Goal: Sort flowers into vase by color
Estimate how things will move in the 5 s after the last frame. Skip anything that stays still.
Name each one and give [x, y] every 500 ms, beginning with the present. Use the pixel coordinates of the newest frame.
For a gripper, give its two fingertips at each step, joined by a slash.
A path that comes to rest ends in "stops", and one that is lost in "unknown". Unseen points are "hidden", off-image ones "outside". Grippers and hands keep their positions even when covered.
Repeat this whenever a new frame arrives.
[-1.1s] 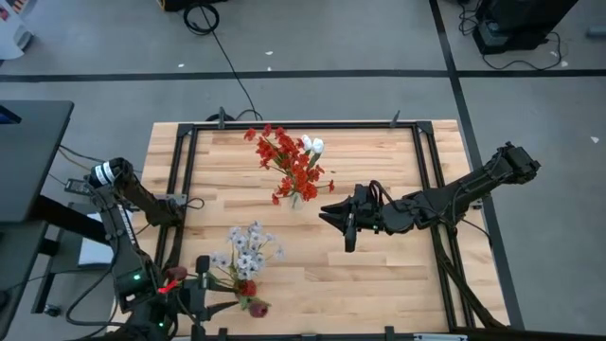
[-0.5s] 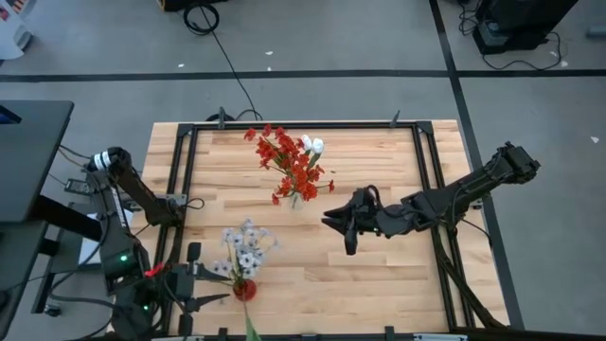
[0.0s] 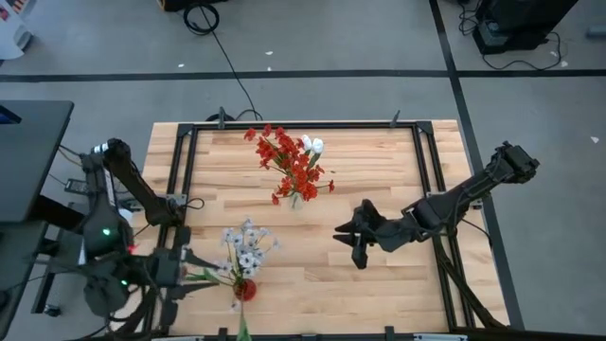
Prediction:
robot's left gripper: [222, 269]/[219, 284] [216, 198]/[218, 210] [211, 173]/[211, 173] [252, 192]/[252, 192] [220, 181]/[220, 181] [223, 198]/[223, 198] [230, 204]/[230, 204] [229, 203]/[229, 203] [235, 206]/[235, 206] stops
robot's right gripper: [333, 237]/[335, 230] [340, 224]/[340, 221] [375, 211]/[375, 210] [395, 188]/[395, 188] [402, 182]/[402, 182] [394, 191]/[394, 191] [378, 199]/[378, 199] [379, 201]/[379, 201] [378, 199]/[378, 199] stops

